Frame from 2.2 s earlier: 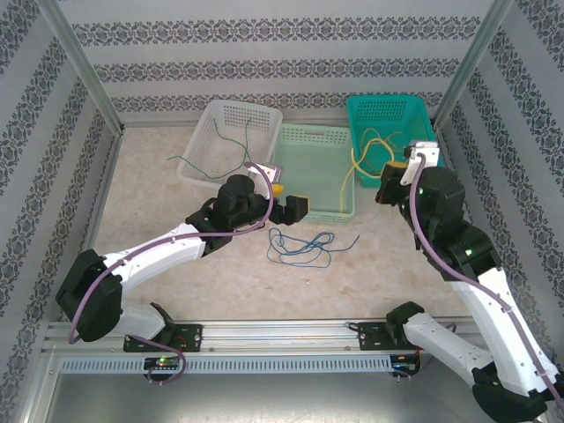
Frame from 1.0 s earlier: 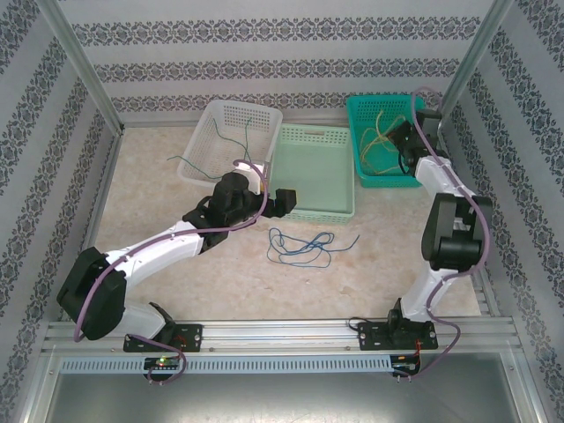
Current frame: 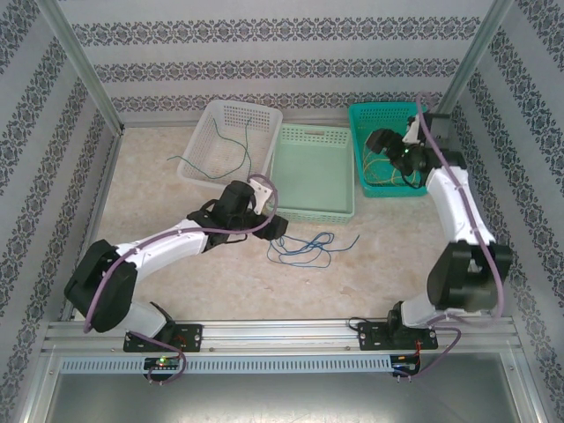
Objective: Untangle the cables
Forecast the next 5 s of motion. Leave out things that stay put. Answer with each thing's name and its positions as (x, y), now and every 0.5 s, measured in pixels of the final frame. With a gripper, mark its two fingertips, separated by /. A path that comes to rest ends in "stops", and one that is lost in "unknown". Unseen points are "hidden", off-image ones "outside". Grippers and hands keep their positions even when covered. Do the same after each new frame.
long blue cable: (303, 243) (303, 243) (303, 243) (303, 243) (301, 242) (301, 242) (301, 242) (301, 242) (301, 239) (304, 231) (311, 225)
robot's left gripper: (264, 212)/(285, 223) (285, 226)/(296, 246) (285, 231)/(294, 252) (284, 230)/(293, 251) (282, 231)/(291, 252) (281, 220)/(292, 242) (280, 220)/(292, 242) (279, 221)/(291, 243) (278, 221)/(291, 243) (281, 222)/(293, 244) (298, 222)/(310, 243)
robot's right gripper: (371, 142)/(391, 157) (339, 218)/(354, 224) (323, 237)/(332, 240) (324, 239)/(333, 241) (324, 234)/(325, 234) (344, 228)/(348, 229) (326, 241)/(337, 242) (317, 236)/(329, 237) (319, 232)/(319, 232) (329, 218)/(329, 218) (332, 212)/(333, 212)

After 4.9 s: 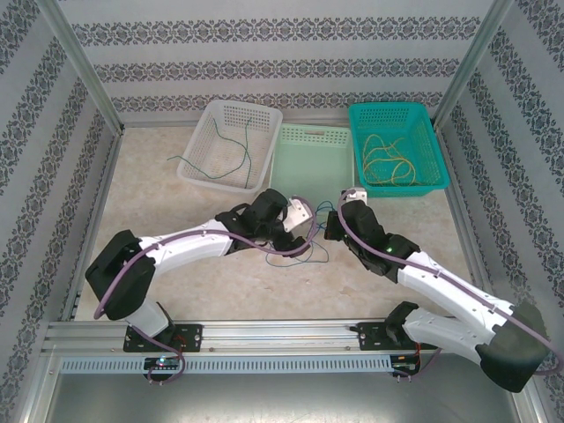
light blue cable: (296, 249) (293, 246) (287, 244) (281, 242) (274, 240) (269, 238) (263, 236) (257, 234) (251, 233) stops
long blue cable: (310, 226) (313, 222) (310, 216) (306, 209) (302, 202) (295, 196) (288, 190) (280, 184) (271, 178) stops
short dark blue cable: (324, 240) (324, 238) (324, 237) (324, 236) (323, 235) (323, 232) (322, 228) stops
robot's left gripper: (294, 221)/(307, 243) (307, 227)/(310, 230) (310, 229)/(311, 230) (302, 222)/(302, 222) (300, 212)/(300, 213) (286, 200)/(286, 201) (285, 202)/(286, 202) (283, 197)/(283, 197) (274, 192)/(274, 192) (268, 186)/(268, 186) (271, 188)/(271, 188)
robot's right gripper: (332, 215)/(333, 215) (332, 214)/(332, 214) (341, 223)/(341, 223) (339, 227)/(360, 229) (324, 238)/(345, 234) (314, 236)/(334, 230) (275, 241)/(293, 232) (266, 236)/(283, 227) (270, 227)/(271, 227) (298, 228)/(302, 227) (264, 233)/(284, 221)

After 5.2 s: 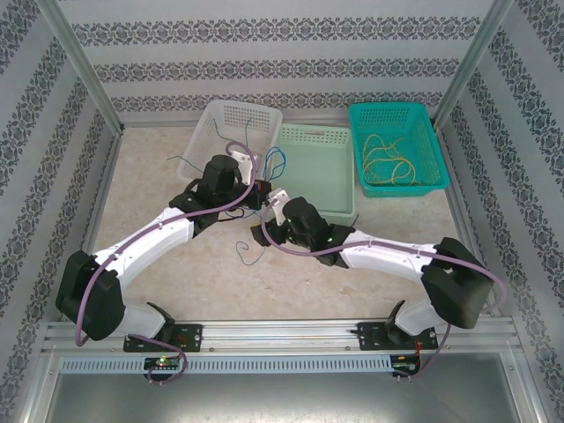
light blue cable: (250, 231) (260, 226) (289, 203) (300, 177) (294, 159) (294, 149) (308, 132) (388, 110) (323, 121) (316, 145) (308, 175)
long blue cable: (268, 175) (256, 170) (244, 168) (239, 170) (238, 173) (221, 173) (201, 170) (229, 236) (239, 250) stops
robot's left gripper: (271, 187)/(271, 187) (261, 180)/(261, 180) (246, 180)/(246, 180) (242, 182)/(242, 182) (239, 188)/(239, 188) (235, 188)/(235, 188) (206, 185)/(209, 184) (210, 196)/(214, 195) (211, 206)/(218, 204) (208, 207)/(220, 203) (211, 210)/(225, 207)
robot's right gripper: (255, 225)/(274, 213) (275, 219)/(275, 219) (347, 190)/(348, 190) (350, 153)/(350, 153) (368, 102)/(369, 102) (392, 75)/(393, 75) (398, 81)/(398, 81) (378, 78)/(379, 78) (357, 78)/(357, 78) (336, 102)/(337, 102) (321, 141)/(329, 141)

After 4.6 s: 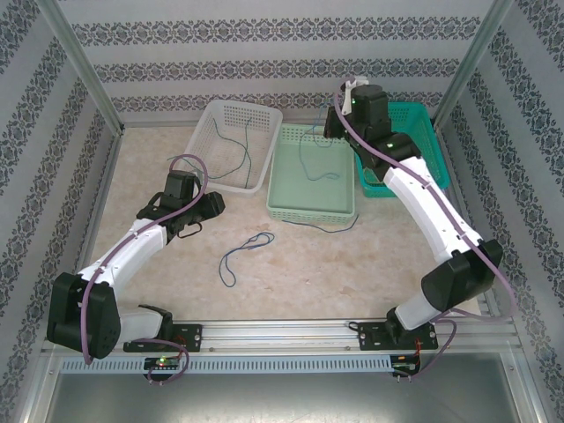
light blue cable: (317, 151) (306, 181) (312, 188) (316, 191) stops
long blue cable: (241, 253) (241, 253) (241, 253) (241, 253) (239, 252) (237, 243) (236, 214) (240, 189) (248, 177) (256, 172) (268, 166)
robot's left gripper: (208, 207)/(220, 203) (213, 215)/(227, 212) (217, 250)/(231, 249) (216, 258)/(228, 258) (213, 264)/(223, 264) (216, 263)/(216, 263) (213, 232)/(213, 232) (222, 207)/(222, 207) (232, 199)/(232, 199) (235, 199)/(235, 199) (245, 191)/(245, 191)
robot's right gripper: (334, 111)/(334, 111) (317, 147)/(329, 147) (313, 156)/(335, 157) (316, 157)/(339, 158) (316, 157)/(340, 158) (319, 160)/(343, 161) (305, 183)/(323, 181) (259, 203)/(274, 201) (240, 206)/(251, 205) (242, 205)/(242, 205) (260, 194)/(261, 194)

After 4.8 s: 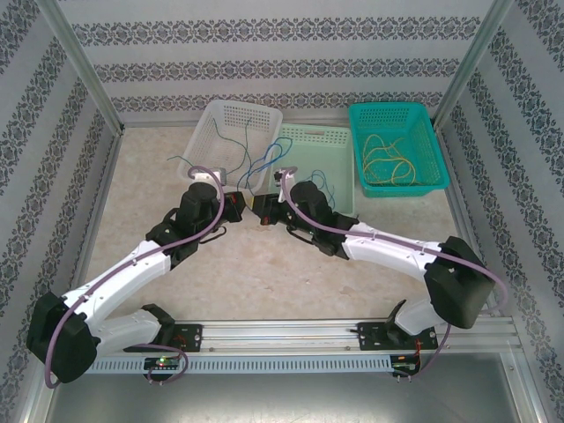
long blue cable: (263, 166) (275, 167) (288, 168) (297, 171) (301, 178) (295, 192) (292, 198) (298, 193) (307, 193) (319, 198) (273, 161)
robot's left gripper: (242, 195)/(242, 195) (251, 181)/(251, 181) (255, 178)/(255, 178) (253, 181)/(253, 181) (218, 165)/(241, 167) (277, 172)/(285, 180) (284, 186)/(288, 194) (276, 178)/(276, 178) (247, 169)/(247, 169) (243, 179)/(243, 179) (209, 148)/(209, 148)
robot's right gripper: (252, 199)/(253, 199) (271, 186)/(271, 186) (280, 183)/(281, 183) (274, 186)/(275, 186) (294, 204)/(295, 204) (298, 228)/(298, 228) (298, 228)/(298, 228) (304, 225)/(305, 225) (337, 204)/(337, 204) (342, 212)/(342, 212) (349, 219)/(356, 229)

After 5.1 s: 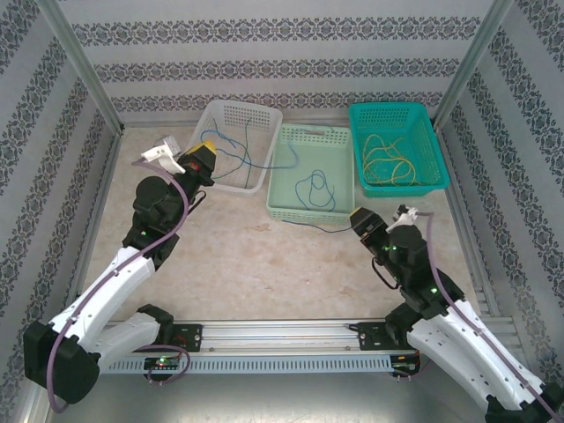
long blue cable: (261, 152) (267, 174) (275, 181) (282, 190) (286, 206) (285, 214) (283, 214) (282, 214) (280, 211) (277, 208) (274, 206)
robot's left gripper: (210, 143)/(210, 143) (229, 148)/(229, 148) (238, 157)/(238, 157) (241, 162)/(241, 162) (245, 173)/(245, 173) (243, 175)/(243, 175) (246, 176)/(246, 176) (246, 179)/(246, 179) (244, 175)/(244, 175) (242, 173)/(243, 173) (238, 171)/(238, 171)
robot's right gripper: (354, 211)/(362, 221) (341, 170)/(358, 173) (353, 175)/(369, 186) (349, 182)/(365, 191) (351, 199)/(369, 197) (346, 211)/(362, 209) (339, 229)/(353, 229) (338, 230)/(353, 230) (335, 229)/(349, 230) (331, 224)/(341, 223) (332, 224)/(347, 222)

